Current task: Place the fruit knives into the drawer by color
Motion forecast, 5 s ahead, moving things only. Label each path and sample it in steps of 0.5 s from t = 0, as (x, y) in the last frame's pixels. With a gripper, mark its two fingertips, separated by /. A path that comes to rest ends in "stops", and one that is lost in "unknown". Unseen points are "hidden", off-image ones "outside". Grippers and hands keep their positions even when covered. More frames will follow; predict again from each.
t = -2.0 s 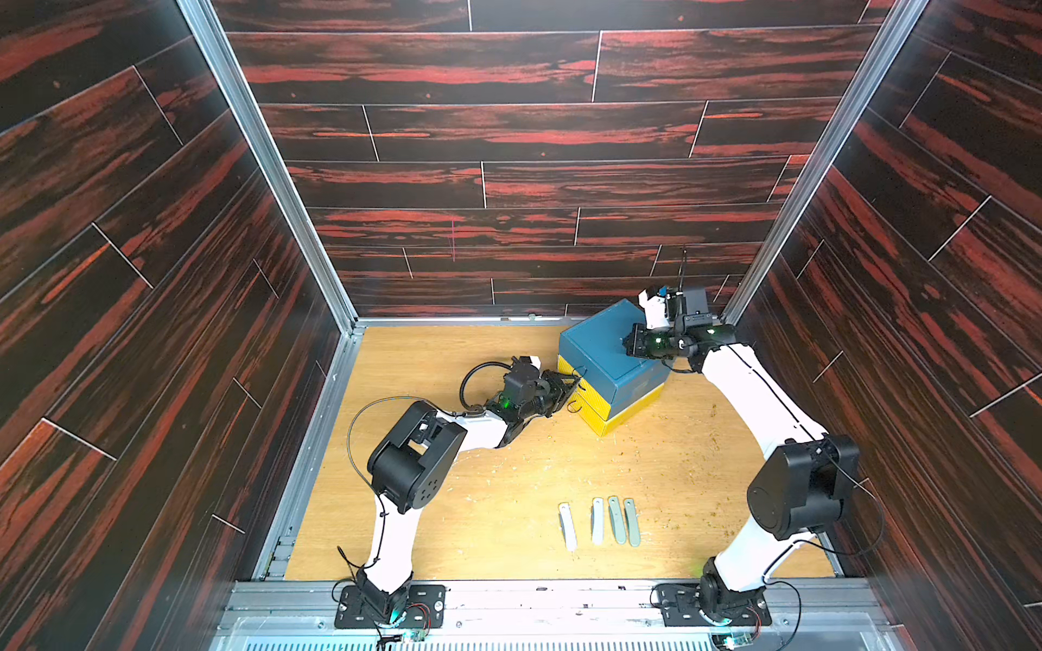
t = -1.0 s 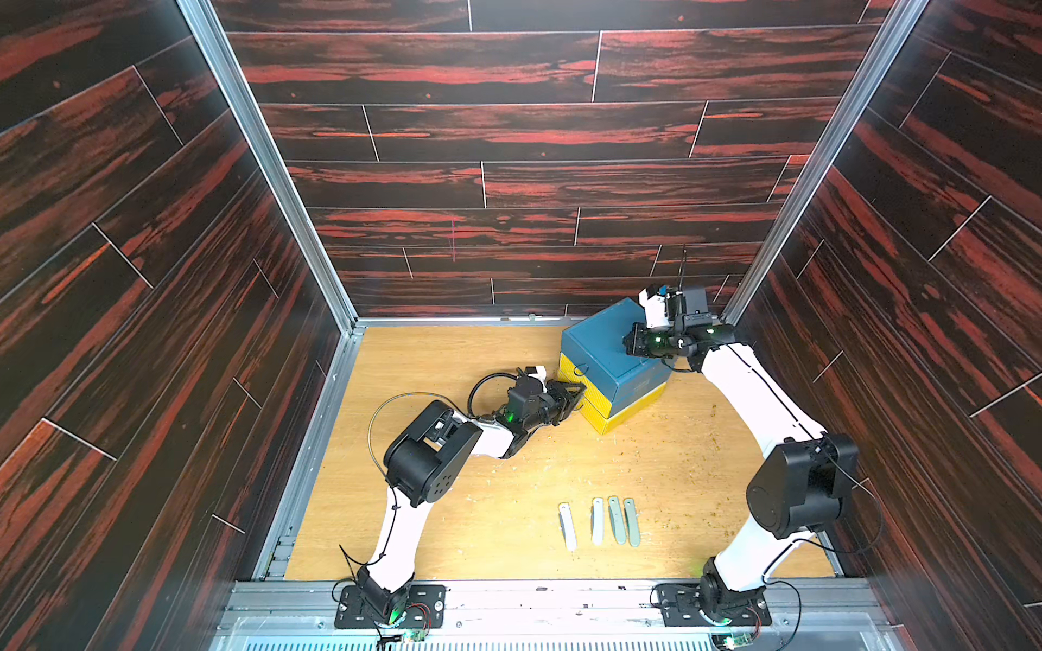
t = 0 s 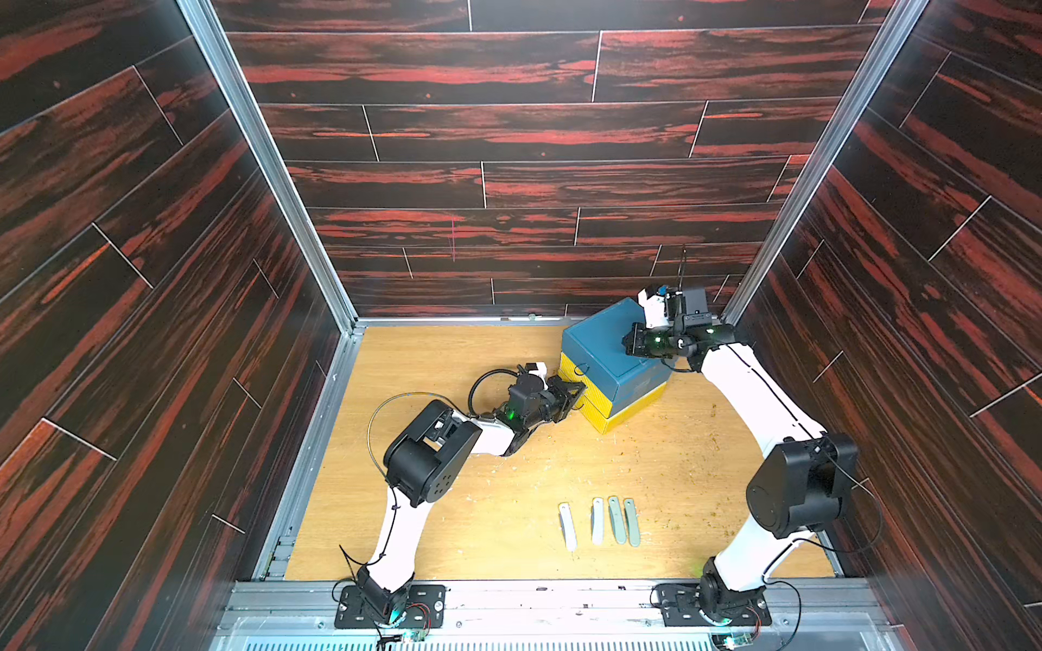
yellow drawer with loop handle: (611, 369) (601, 376) (592, 382) (582, 388) stops
left gripper: (583, 386)/(584, 389) (573, 392)/(574, 395) (562, 398)/(564, 401) (553, 403)/(554, 407) (552, 404)/(554, 409) (550, 402)/(555, 409) (545, 399)/(550, 407) (530, 434)/(541, 443) (529, 488)/(554, 490) (554, 514)/(575, 513) (560, 527)/(580, 525)

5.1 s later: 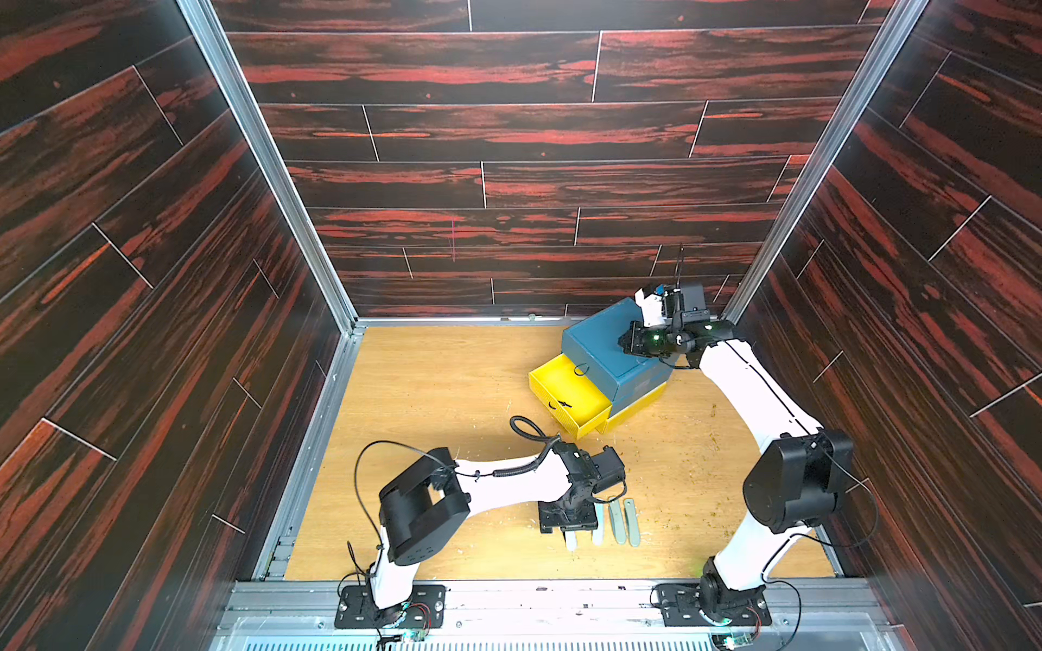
pale mint fruit knife: (568, 526) (568, 526) (568, 526) (564, 526) (550, 518) (532, 480) (539, 423) (555, 393) stops
left gripper: (560, 529)/(580, 527) (560, 532)/(578, 531) (562, 534)/(575, 532) (559, 534)/(571, 532) (545, 526)/(556, 525) (527, 489)/(538, 486) (536, 435)/(547, 431) (553, 403)/(563, 399) (562, 398)/(572, 394) stops

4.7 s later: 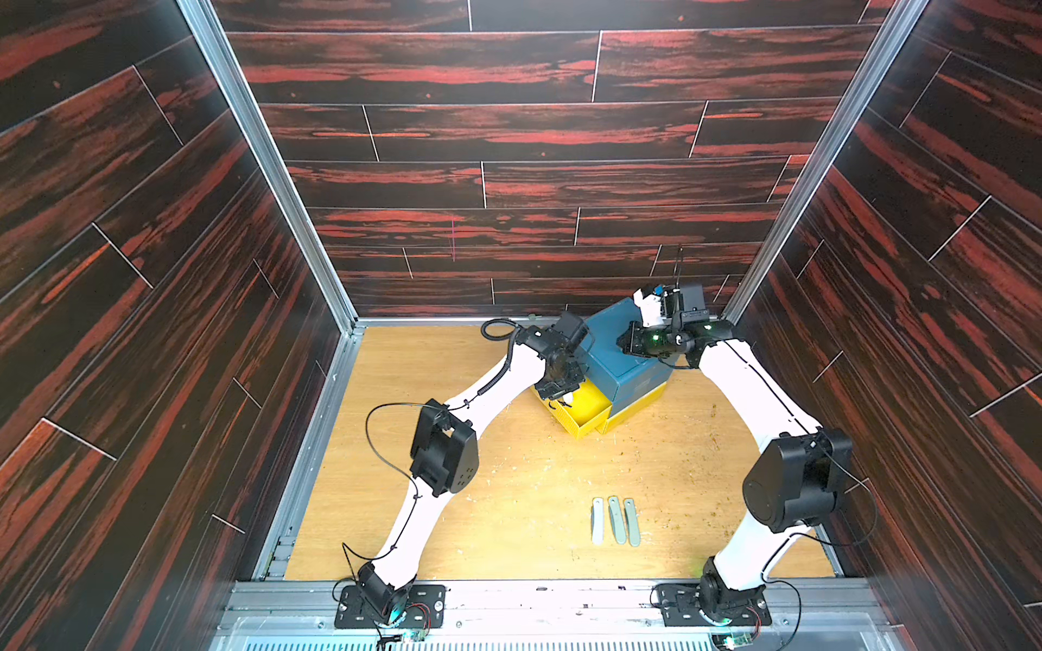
left gripper: (557, 394)/(567, 389) (557, 395)/(568, 389) (555, 395)/(570, 387) (546, 375)/(564, 368) (535, 421)/(554, 416) (563, 480)/(582, 479) (584, 505)/(601, 506) (589, 516)/(605, 518) stops

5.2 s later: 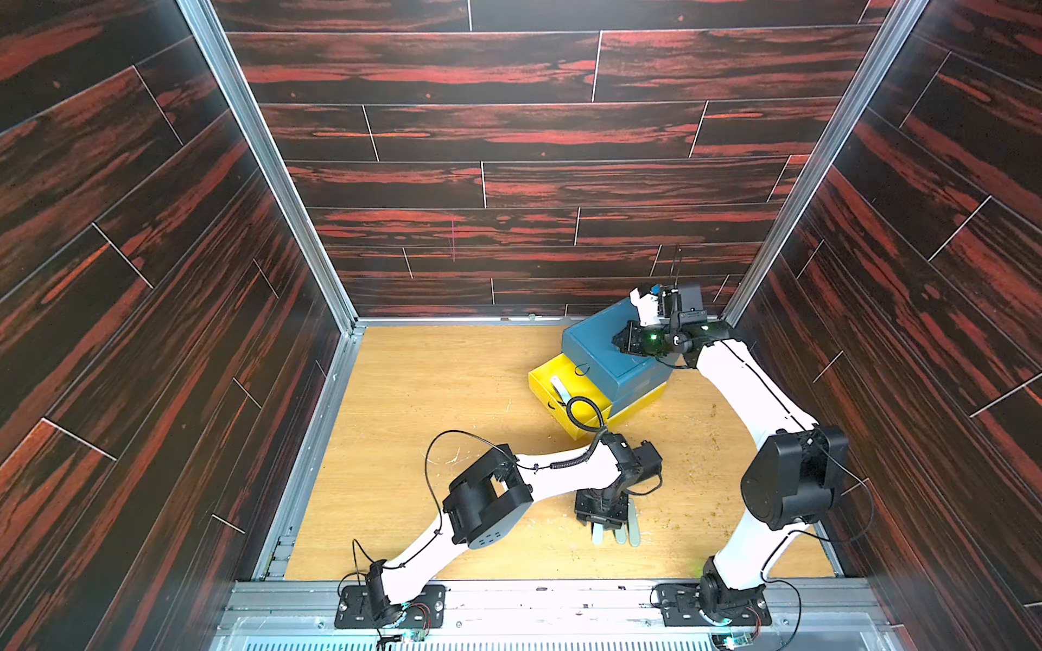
pale mint fruit knife: (597, 521) (597, 521) (596, 521) (590, 498) (589, 484) (561, 422) (563, 373) (567, 386) stops
left gripper: (591, 524)/(604, 526) (591, 524)/(602, 526) (589, 524)/(601, 526) (583, 501)/(595, 503) (584, 491)/(596, 491) (559, 431)/(570, 428) (562, 381)/(571, 376) (565, 392)/(575, 387) stops

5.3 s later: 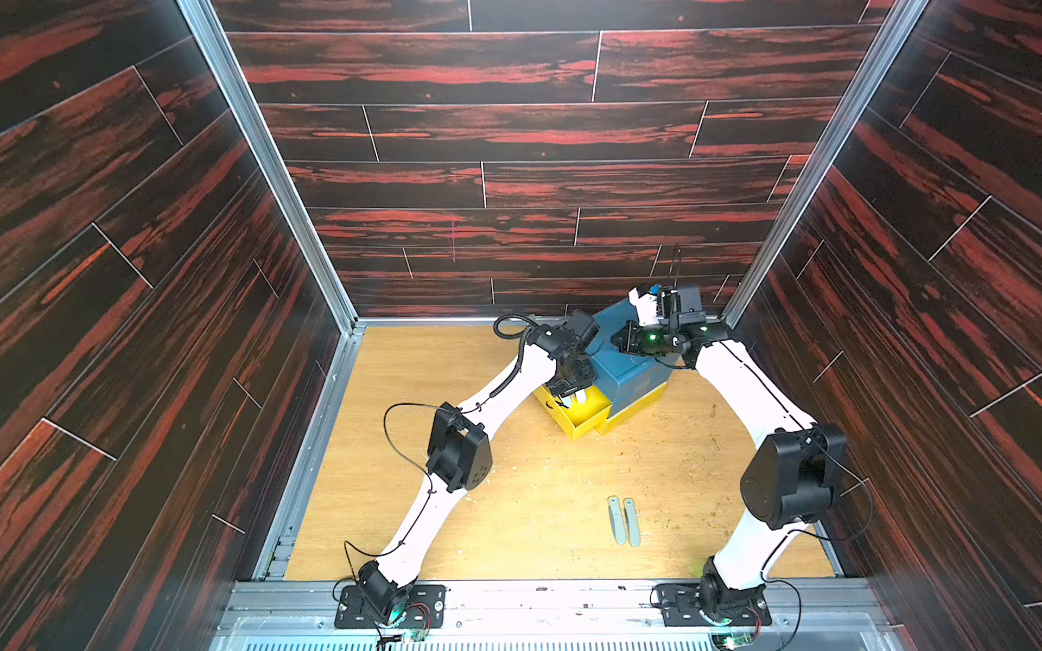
yellow drawer with loop handle: (581, 389) (581, 389) (581, 389) (581, 389) (581, 389) (592, 382) (604, 375) (611, 369) stops
left gripper: (567, 394)/(581, 386) (560, 386)/(575, 379) (529, 392)/(544, 386) (528, 409)/(539, 408) (549, 412)/(556, 415) (562, 404)/(568, 407) (574, 396)/(580, 399) (577, 392)/(584, 395) (575, 395)/(581, 400) (572, 399)/(579, 405) (571, 401)/(577, 408)

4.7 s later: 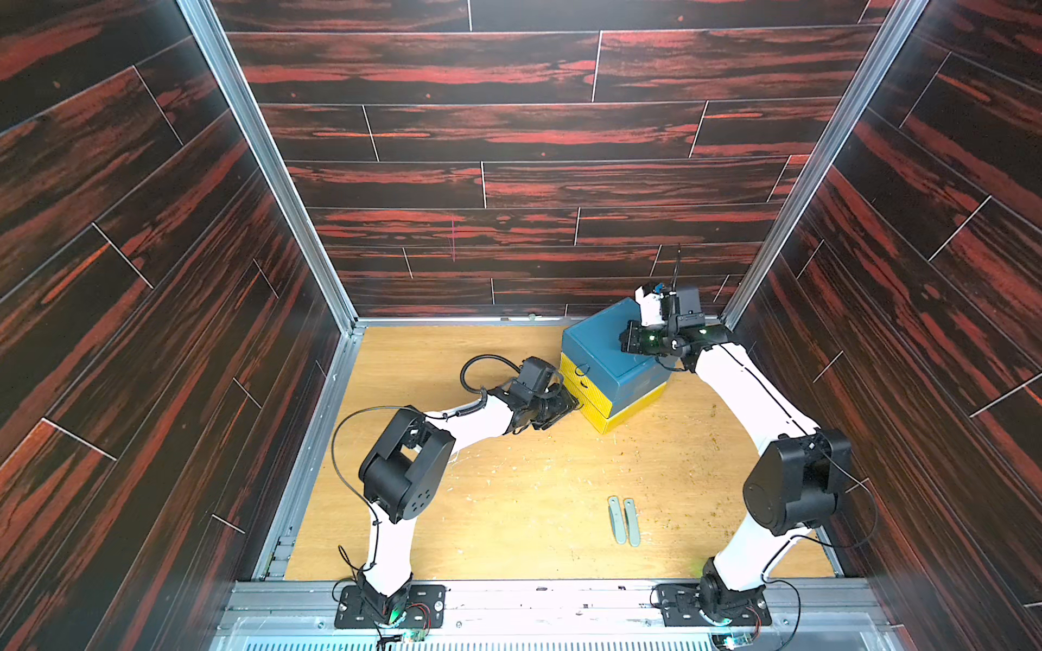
yellow drawer with loop handle: (609, 389) (609, 389) (609, 389) (609, 389) (608, 389) (604, 391) (595, 397) (584, 405) (576, 410) stops
left gripper: (571, 400)/(578, 407) (571, 402)/(577, 408) (573, 402)/(576, 407) (575, 404)/(576, 407) (574, 404)/(576, 407) (570, 407)/(571, 411) (560, 414)/(562, 418) (550, 423)/(551, 426) (542, 428)/(544, 432) (545, 422)/(551, 430) (558, 430)/(568, 436)

